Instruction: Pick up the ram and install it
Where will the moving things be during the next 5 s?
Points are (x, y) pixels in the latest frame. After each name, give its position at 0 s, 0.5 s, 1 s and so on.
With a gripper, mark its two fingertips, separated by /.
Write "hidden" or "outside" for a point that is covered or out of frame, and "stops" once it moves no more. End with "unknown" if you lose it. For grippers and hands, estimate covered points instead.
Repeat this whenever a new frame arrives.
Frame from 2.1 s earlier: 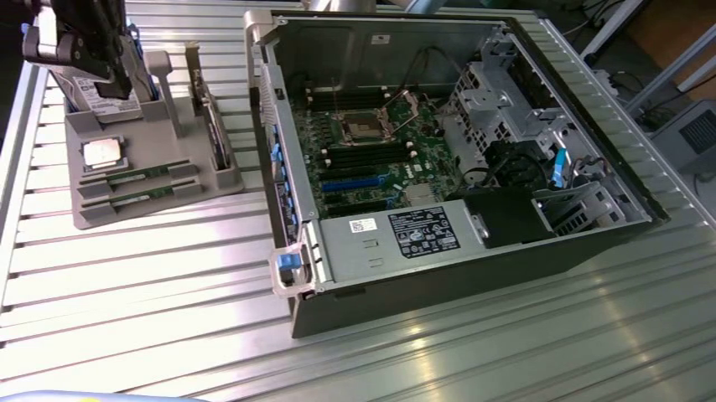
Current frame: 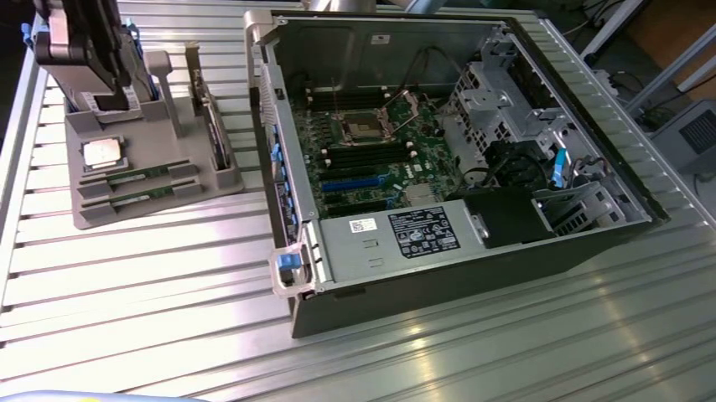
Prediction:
black robot gripper: (114, 109)/(116, 102) (115, 112)/(117, 104) (117, 114)/(117, 106) (118, 115)/(118, 108) (118, 117)/(118, 109) (119, 118)/(119, 110) stops

